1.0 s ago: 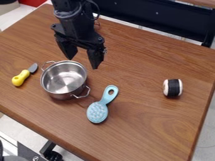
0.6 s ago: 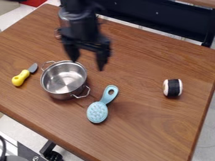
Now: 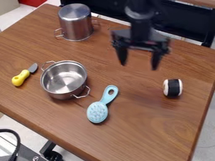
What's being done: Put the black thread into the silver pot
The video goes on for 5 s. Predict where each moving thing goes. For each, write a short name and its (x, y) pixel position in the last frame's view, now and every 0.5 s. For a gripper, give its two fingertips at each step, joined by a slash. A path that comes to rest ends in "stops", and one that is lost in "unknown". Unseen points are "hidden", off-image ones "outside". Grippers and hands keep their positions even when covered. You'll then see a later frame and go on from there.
black and white sushi roll: (173, 88) (173, 88) (173, 88) (171, 88) (159, 85) (128, 79) (97, 73) (73, 64) (67, 73) (68, 82) (70, 85)
black robot gripper: (123, 65)/(154, 70) (148, 72)/(177, 73) (158, 83)/(186, 84) (160, 88)/(183, 89) (150, 87)/(169, 88) (120, 79)/(139, 82) (90, 71)/(108, 76) (65, 63)/(81, 68) (60, 71)/(75, 77) (58, 77)/(76, 84) (52, 72)/(74, 78)

